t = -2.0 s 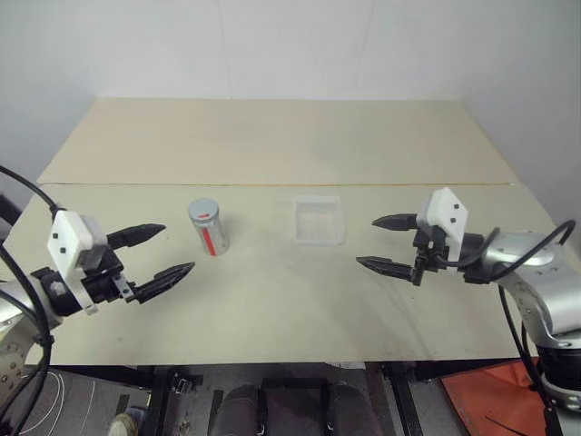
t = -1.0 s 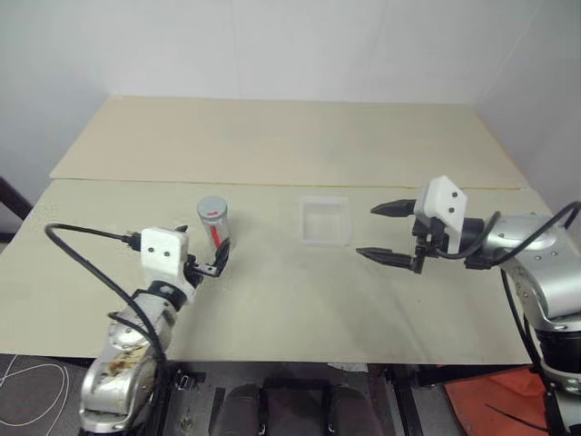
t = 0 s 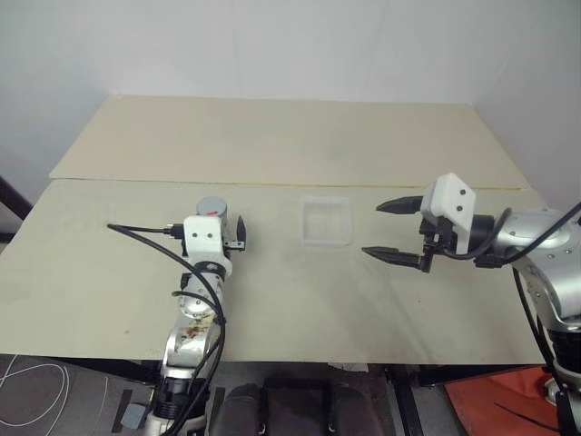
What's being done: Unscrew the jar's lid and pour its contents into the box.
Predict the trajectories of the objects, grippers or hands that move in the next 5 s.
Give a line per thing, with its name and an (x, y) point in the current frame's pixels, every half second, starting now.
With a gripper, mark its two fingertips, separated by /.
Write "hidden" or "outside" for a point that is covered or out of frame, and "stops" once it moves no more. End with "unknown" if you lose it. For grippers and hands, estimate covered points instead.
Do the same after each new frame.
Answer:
silver jar with red stripe: (216, 227) (220, 226) (232, 216) (256, 214) (274, 217) (274, 222) (276, 241) (271, 239) (267, 227) (266, 222) (258, 219)
gray lid with red arrow: (212, 208) (216, 207) (228, 196) (253, 189) (272, 191) (272, 196) (274, 216) (269, 215) (264, 203) (263, 198) (255, 195)
left gripper: (195, 215)/(240, 215) (202, 214)/(241, 213) (216, 203)/(248, 205) (259, 195)/(273, 216) (284, 199)/(291, 224) (285, 203)/(291, 231) (292, 224)/(293, 255) (285, 223)/(286, 253) (279, 209)/(282, 238) (277, 205)/(282, 233) (269, 202)/(276, 229)
right gripper: (375, 209)/(361, 248) (378, 207)/(363, 247) (369, 200)/(353, 241) (322, 178)/(306, 223) (275, 161)/(259, 204) (262, 180)/(255, 216) (252, 197)/(266, 243) (262, 189)/(273, 242) (270, 173)/(261, 223) (259, 165)/(243, 210) (284, 160)/(269, 202)

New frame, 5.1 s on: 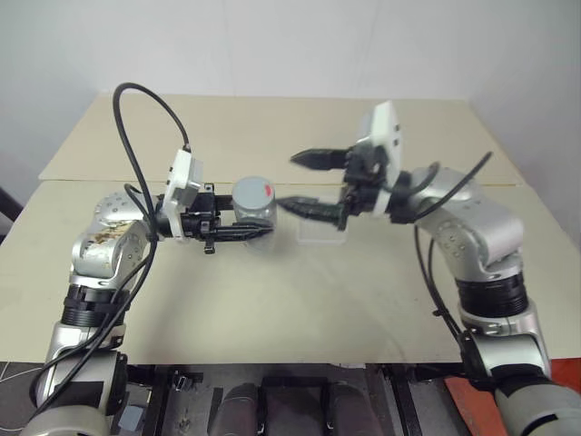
silver jar with red stripe: (257, 218) (261, 223) (266, 221) (265, 219) (263, 217) (264, 218) (267, 220) (266, 221) (260, 218) (276, 197) (309, 166)
gray lid with red arrow: (253, 194) (257, 199) (263, 197) (263, 194) (260, 193) (260, 194) (264, 196) (264, 189) (325, 182) (374, 201) (388, 234)
left gripper: (268, 202)/(274, 228) (271, 205)/(277, 233) (278, 204)/(283, 233) (277, 202)/(283, 229) (274, 201)/(281, 227) (275, 202)/(281, 229) (279, 203)/(284, 232) (278, 205)/(283, 232) (271, 203)/(277, 229) (288, 184)/(294, 205) (321, 155)/(328, 168)
right gripper: (290, 159)/(274, 201) (313, 152)/(295, 191) (254, 170)/(241, 219) (257, 166)/(242, 211) (284, 163)/(269, 205) (294, 160)/(278, 201) (266, 168)/(253, 214) (258, 169)/(246, 205) (319, 172)/(306, 192) (368, 184)/(351, 201) (378, 203)/(358, 223)

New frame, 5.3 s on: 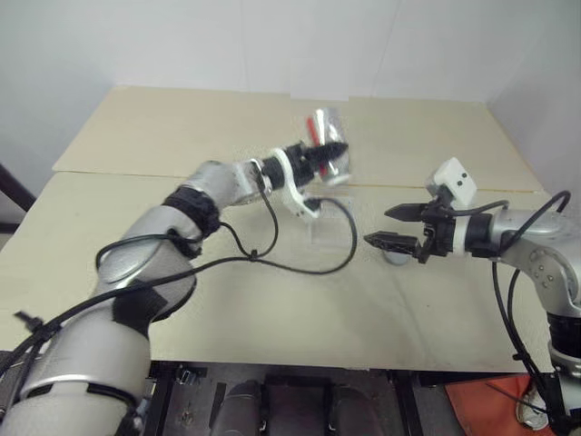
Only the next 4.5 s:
silver jar with red stripe: (329, 147) (338, 167) (270, 134) (282, 145) (317, 169) (333, 174) (286, 154) (242, 200) (249, 216) (243, 216)
left gripper: (341, 138)/(349, 145) (349, 164)/(357, 168) (259, 127)/(284, 130) (275, 140)/(296, 142) (323, 167)/(334, 170) (344, 172)/(351, 176) (283, 143)/(302, 155) (230, 190)/(258, 194) (236, 211)/(266, 222) (212, 213)/(240, 237)
right gripper: (384, 213)/(363, 237) (380, 215)/(359, 241) (380, 212)/(358, 239) (381, 209)/(359, 237) (383, 206)/(361, 234) (385, 203)/(362, 231) (386, 203)/(363, 233) (380, 206)/(359, 236) (374, 210)/(352, 239) (374, 207)/(353, 238)

